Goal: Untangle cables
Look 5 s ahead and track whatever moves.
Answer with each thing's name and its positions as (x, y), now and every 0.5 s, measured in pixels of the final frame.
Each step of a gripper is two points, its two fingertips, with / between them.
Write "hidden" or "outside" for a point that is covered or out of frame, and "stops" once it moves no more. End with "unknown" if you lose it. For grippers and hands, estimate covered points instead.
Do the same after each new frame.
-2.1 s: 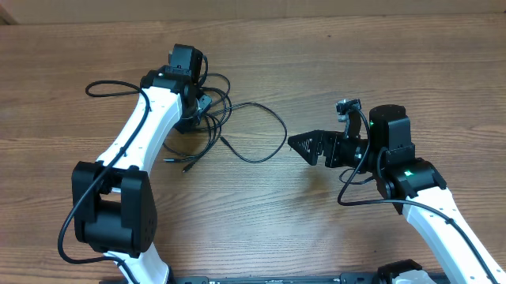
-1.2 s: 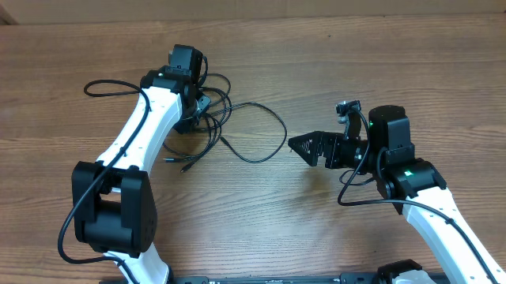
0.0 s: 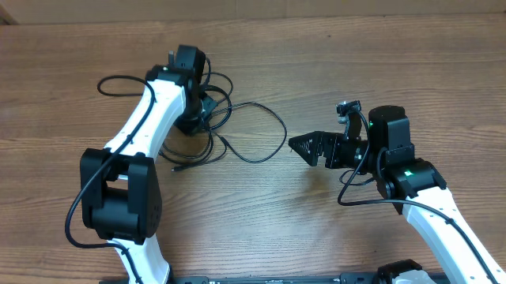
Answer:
thin black cable: (195, 116) (195, 114) (195, 114) (195, 114) (195, 114) (195, 114) (195, 114) (195, 114) (198, 103) (195, 81) (179, 59)
robot's left gripper: (202, 124)/(202, 124) (200, 111)/(202, 109) (192, 114)/(204, 106) (213, 113)/(228, 104) (208, 119)/(228, 108) (211, 115)/(229, 105) (216, 122)/(226, 116) (223, 128)/(223, 128) (241, 32)/(241, 32) outside outside
robot's right gripper: (292, 142)/(316, 143) (292, 142)/(316, 143) (293, 142)/(317, 143) (293, 142)/(318, 143) (293, 142)/(319, 144) (293, 142)/(319, 144) (294, 144)/(319, 146) (295, 150)/(320, 153) (296, 154)/(321, 158) stops

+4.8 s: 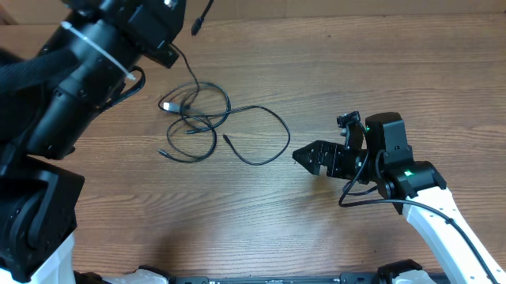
thin black cable: (187, 63) (168, 52) (123, 79) (87, 106) hidden hidden (52, 218) stops
robot's left gripper: outside outside outside outside outside outside outside (30, 123)/(30, 123) (89, 135)/(89, 135) (56, 167)/(56, 167) (33, 197)/(55, 173)

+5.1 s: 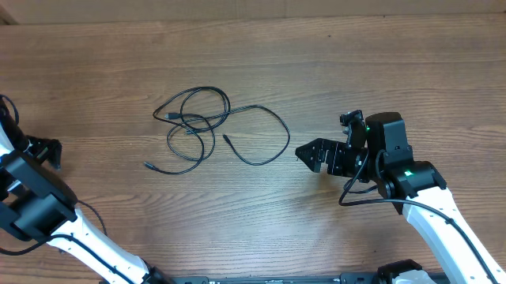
long black cable: (191, 126) (191, 126) (191, 126) (191, 126) (191, 126) (191, 126) (191, 126) (191, 124) (191, 112) (154, 115) (107, 124)
robot's left gripper: (32, 200)/(60, 169) (51, 187)/(80, 156) (76, 166)/(109, 142) (154, 118)/(186, 104) (181, 117)/(216, 107) (183, 121)/(216, 113) (174, 122)/(210, 113) (183, 136)/(199, 131) (190, 126)/(190, 126) (151, 30)/(151, 30) outside

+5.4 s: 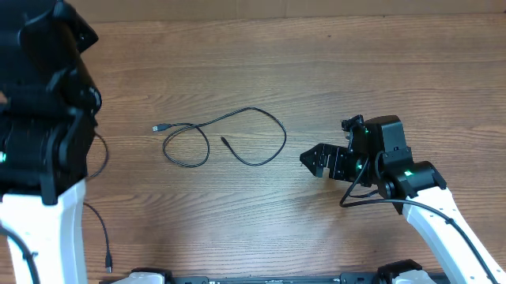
long black cable: (70, 130) (57, 144) (39, 154) (37, 152) (46, 147) (55, 145) (59, 143) (62, 139) (63, 138) (65, 138) (68, 138)
robot's left gripper: (27, 7)/(27, 7) outside outside outside (26, 94)/(26, 93) (66, 118)/(67, 117) (56, 134)/(82, 104) (61, 103)/(92, 74) (131, 86)/(172, 76) (168, 111)/(203, 118) (184, 119)/(207, 131)

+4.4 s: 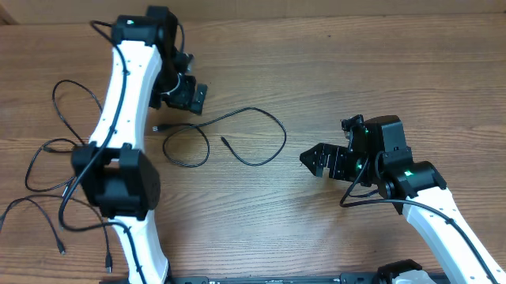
black USB cable: (221, 136) (221, 136) (221, 136) (221, 136) (221, 136) (221, 136) (229, 121) (216, 70) (173, 63) (159, 65) (159, 65)
robot's left gripper: (162, 108)/(200, 112) (183, 121)/(206, 132) (190, 114)/(203, 129) (197, 121)/(203, 135) (198, 122)/(203, 138) (200, 126)/(200, 128) (205, 105)/(205, 105) (187, 73)/(187, 73) (135, 82)/(136, 82) (116, 100)/(145, 85) (95, 83)/(136, 75)
robot's right gripper: (303, 158)/(333, 163) (303, 157)/(333, 163) (304, 157)/(335, 162) (305, 158)/(335, 163) (305, 159)/(335, 165) (305, 159)/(335, 165) (305, 159)/(335, 165) (305, 159)/(335, 165) (305, 157)/(335, 163) (305, 157)/(336, 163) (320, 145)/(357, 148)

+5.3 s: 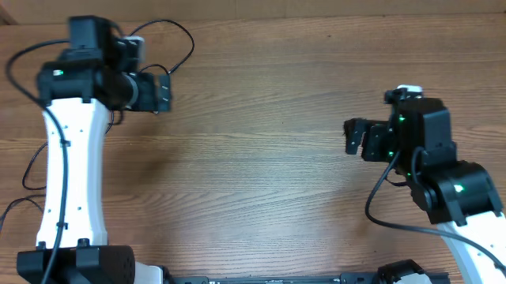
robot's left gripper: (132, 99)/(175, 98) (198, 97)/(238, 109) (199, 98)/(239, 109) (199, 98)/(239, 109) (196, 94)/(238, 106) (186, 74)/(233, 93) (173, 117)/(221, 140) (171, 154)/(214, 172) (180, 165)/(219, 181) stops
robot's right gripper: (350, 124)/(395, 128) (359, 128)/(405, 133) (356, 129)/(401, 133) stops

